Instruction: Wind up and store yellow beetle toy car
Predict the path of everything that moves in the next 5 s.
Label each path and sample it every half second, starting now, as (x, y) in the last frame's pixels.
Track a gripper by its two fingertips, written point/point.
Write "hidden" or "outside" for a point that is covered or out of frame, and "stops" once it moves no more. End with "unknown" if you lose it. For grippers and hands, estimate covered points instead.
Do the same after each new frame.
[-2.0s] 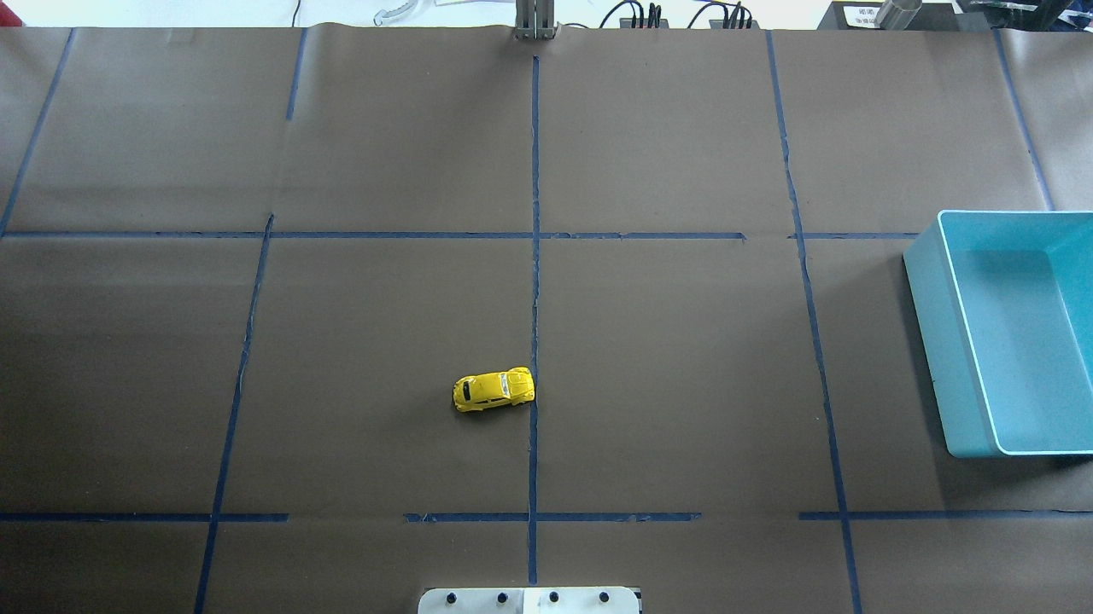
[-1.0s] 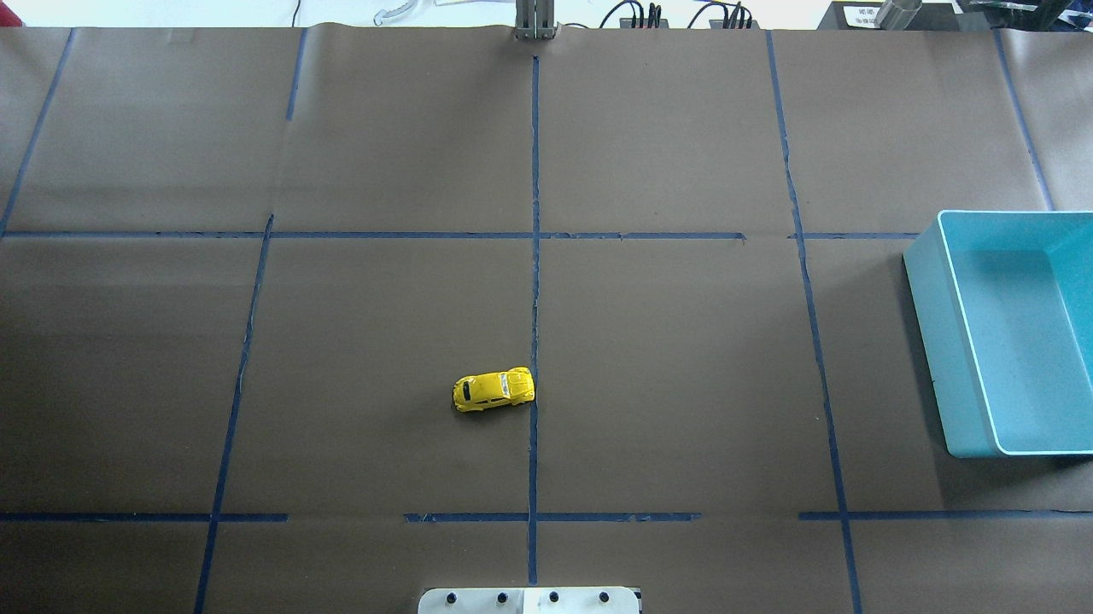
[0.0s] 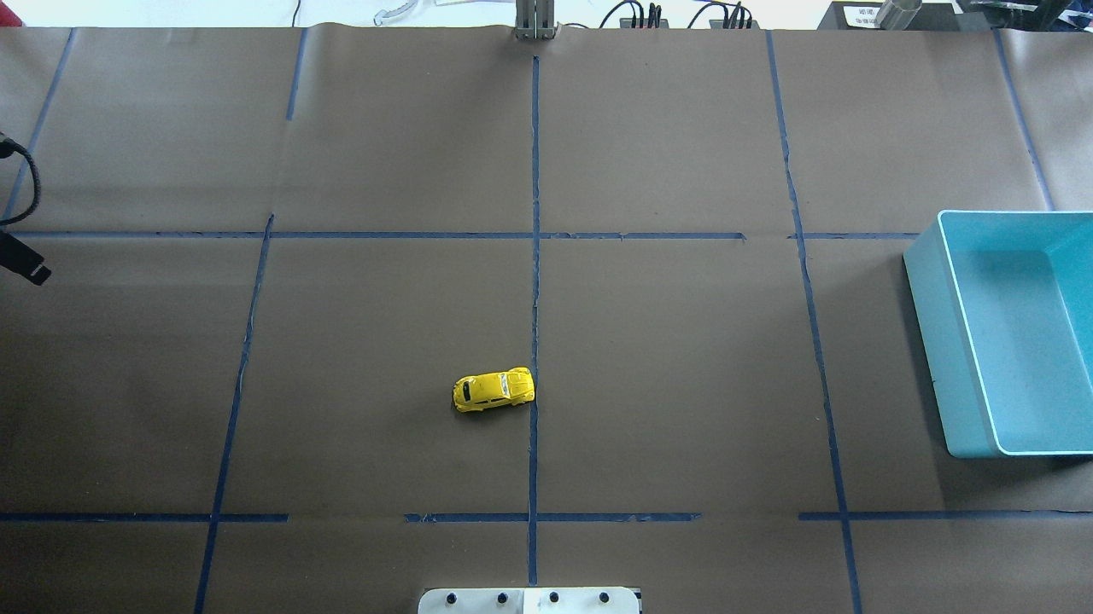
yellow beetle toy car: (494, 389) (494, 389) (494, 389) (494, 389) (494, 389) (494, 389) (494, 389) (495, 389) (498, 389) (500, 391) (506, 360)
robot's left gripper: outside/(40, 277) (126, 247)/(170, 282) (262, 266)/(295, 309) (397, 298)/(424, 348) (503, 323)/(530, 381) (517, 330)/(526, 396) (502, 328)/(507, 389) (505, 339)/(514, 399) (512, 356)/(525, 415) (516, 377)/(522, 410) (526, 352)/(527, 385)

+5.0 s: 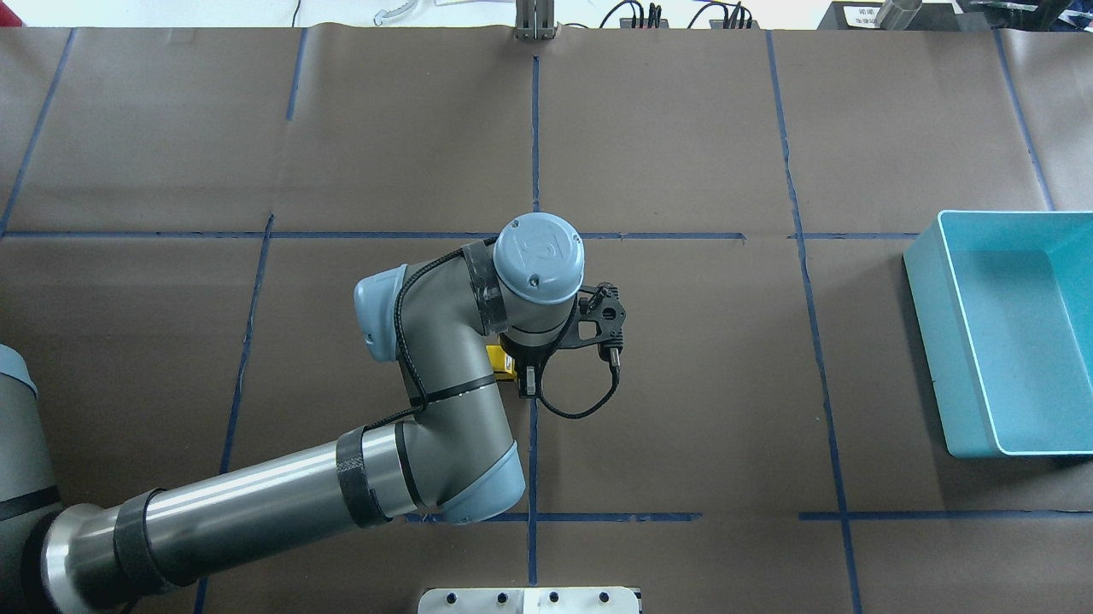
yellow beetle toy car: (506, 360) (511, 322) (539, 316) (549, 317) (550, 323) (549, 324) (540, 325) (515, 327) (490, 329) (465, 331) (440, 331)
robot's left gripper: (526, 352)/(527, 385) (543, 302)/(544, 335) (571, 297)/(574, 330) (576, 301)/(579, 333) (574, 308)/(577, 340) (573, 308)/(576, 340) (566, 309)/(568, 340) (548, 306)/(550, 337) (522, 310)/(524, 341) (491, 314)/(492, 346) (464, 316)/(464, 348)

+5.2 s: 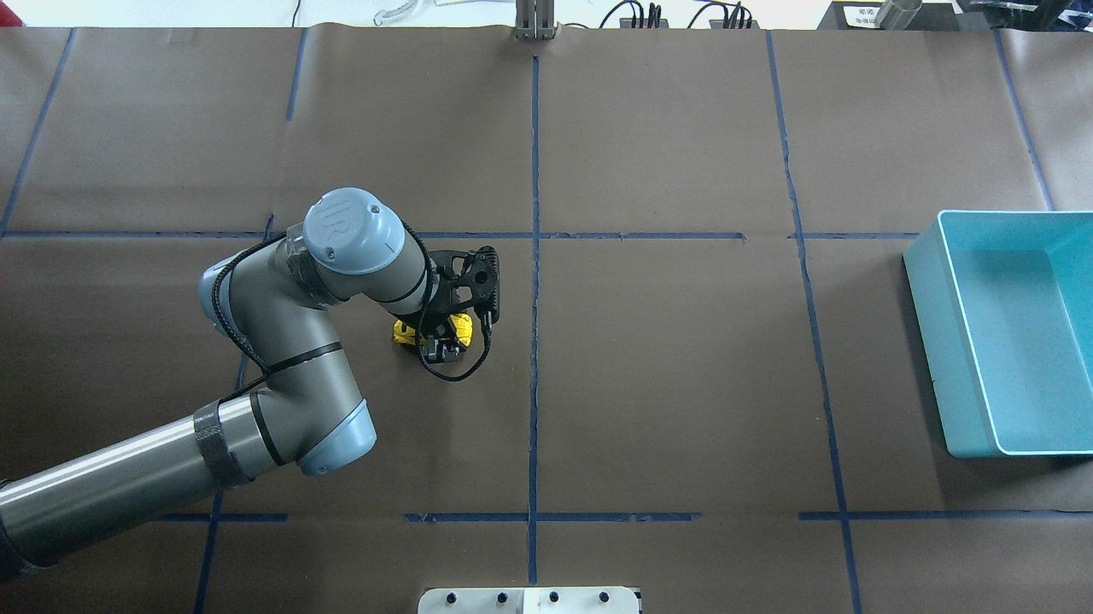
yellow beetle toy car: (432, 331) (459, 331) (577, 339) (793, 352) (883, 358) stops
robot's left gripper: (462, 317)/(461, 349) (460, 305)/(458, 357) (456, 296)/(454, 355) (443, 283)/(444, 341) (429, 273)/(432, 330) (376, 229)/(385, 284) (318, 206)/(336, 255) (173, 173)/(203, 218) outside outside outside
robot's right gripper: outside outside outside outside outside outside outside outside (1030, 250)/(1075, 213) (958, 305)/(973, 244) (899, 363)/(899, 299)

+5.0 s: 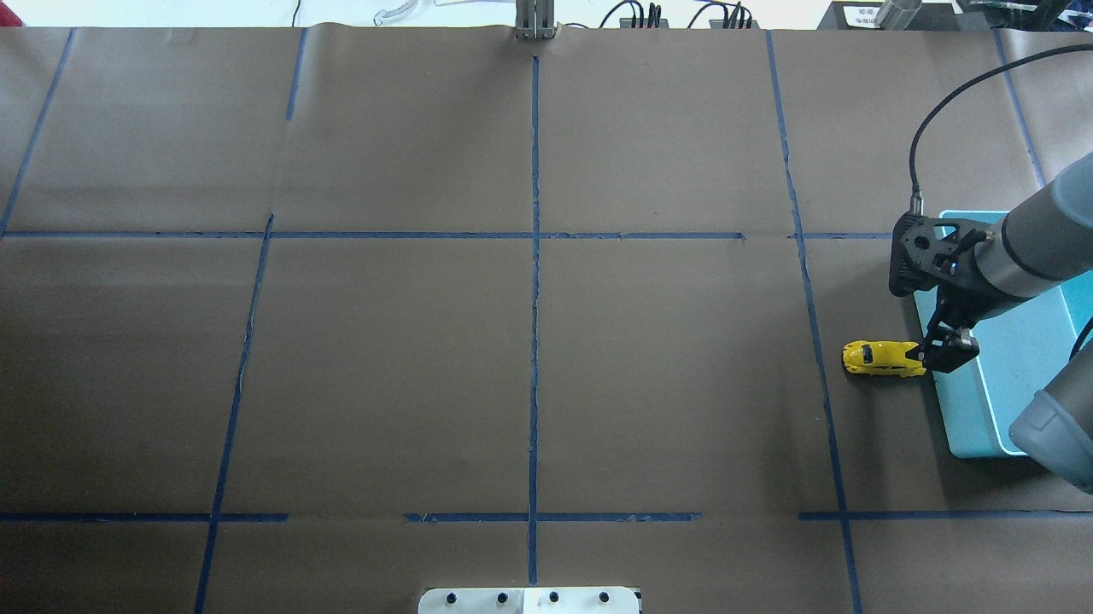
yellow beetle toy car: (885, 358) (885, 358) (885, 358) (884, 359) (883, 362) (881, 354) (913, 341) (971, 335) (994, 342) (1018, 349) (1028, 354)
robot's right gripper: (899, 363)/(899, 299) (882, 380)/(879, 319) (888, 385)/(884, 324) (886, 394)/(881, 334) (879, 392)/(875, 350) (870, 375)/(868, 345) (922, 359)/(919, 325) (1065, 361)/(1056, 325) (1070, 364)/(1064, 332) (1035, 368)/(1028, 338) (1024, 374)/(1016, 345)

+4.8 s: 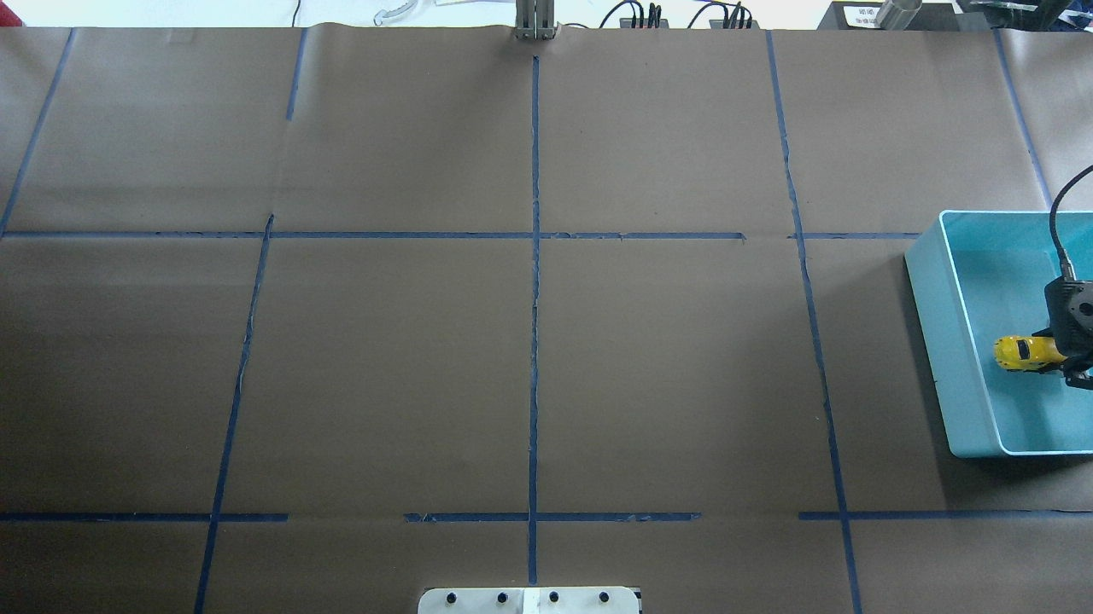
robot's right gripper: (1026, 374)/(1019, 345) (1018, 372)/(1011, 343) (1023, 380)/(1009, 326) (1086, 367)/(1078, 304) outside outside outside outside outside outside outside

